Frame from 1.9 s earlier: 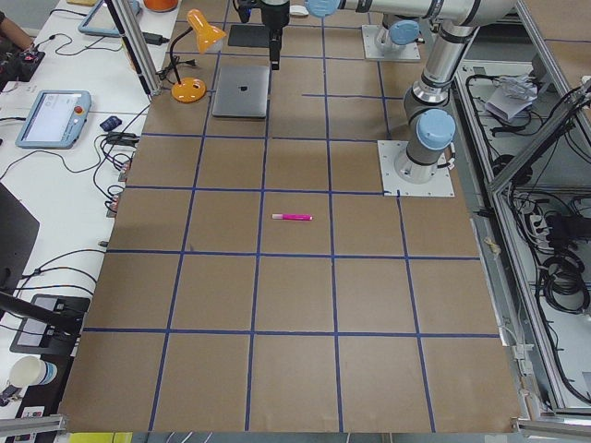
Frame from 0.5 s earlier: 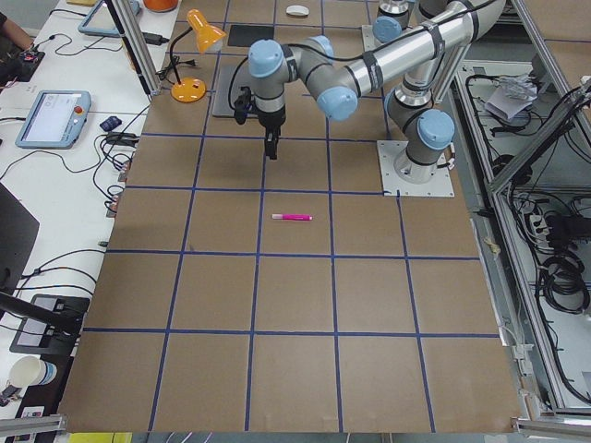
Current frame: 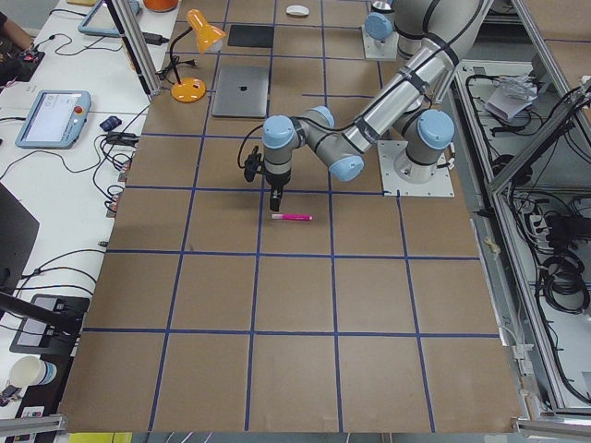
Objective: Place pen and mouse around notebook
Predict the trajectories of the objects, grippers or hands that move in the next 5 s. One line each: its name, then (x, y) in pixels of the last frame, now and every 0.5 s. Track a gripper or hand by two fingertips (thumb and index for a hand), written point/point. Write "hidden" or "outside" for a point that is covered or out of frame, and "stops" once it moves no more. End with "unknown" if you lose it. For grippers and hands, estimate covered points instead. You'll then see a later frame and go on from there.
pink pen: (292, 217) (292, 217) (292, 217) (292, 205) (291, 183) (294, 151) (299, 112) (299, 93) (294, 91) stops
white computer mouse: (297, 11) (297, 11) (297, 11) (297, 11) (297, 11) (295, 9) (284, 7) (264, 9) (255, 21) (247, 32) (247, 34)
robot's left gripper: (276, 209)/(280, 188) (282, 227)/(283, 206) (286, 224)/(286, 214) (287, 220)/(287, 215) (286, 200)/(286, 196) (290, 153)/(288, 150) (301, 115)/(298, 113) (299, 94)/(295, 93) (291, 92)/(288, 92) (293, 94)/(289, 94) (297, 92)/(293, 92)
robot's right gripper: outside (298, 8)/outside (295, 15)/(294, 5) (296, 16)/(296, 7) (298, 17)/(298, 8) (299, 17)/(298, 10) (286, 13)/(285, 6) (259, 21)/(259, 14) (246, 36)/(248, 29) (248, 40)/(250, 33) (246, 34)/(248, 24)

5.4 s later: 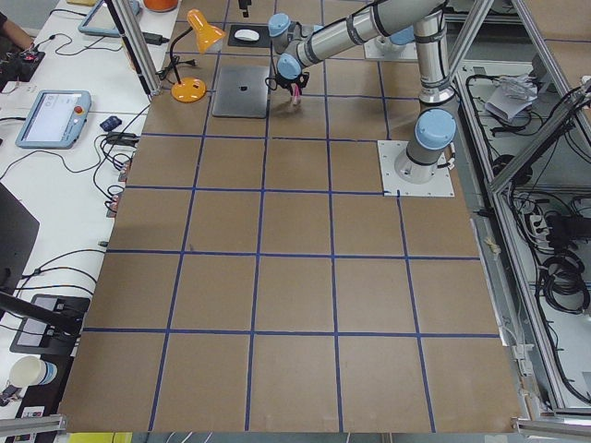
person's hand: (33, 47)/(30, 52) (34, 46)/(31, 50) (35, 44)/(33, 49) (37, 40)/(35, 45) (37, 40)/(35, 45) (36, 44)/(33, 48) (36, 44)/(33, 49) (35, 45)/(32, 50) (37, 44)/(34, 49) (41, 41)/(36, 48) (44, 39)/(38, 46)
robot's left gripper: (300, 95)/(294, 95) (302, 84)/(282, 81) (297, 83)/(279, 72) (300, 80)/(291, 62) (296, 76)/(296, 57) (266, 75)/(270, 57) (257, 72)/(262, 54) (259, 73)/(261, 55) (269, 72)/(269, 54) (277, 74)/(277, 56) (276, 74)/(277, 56)
robot's right gripper: (249, 18)/(252, 6) outside outside stops

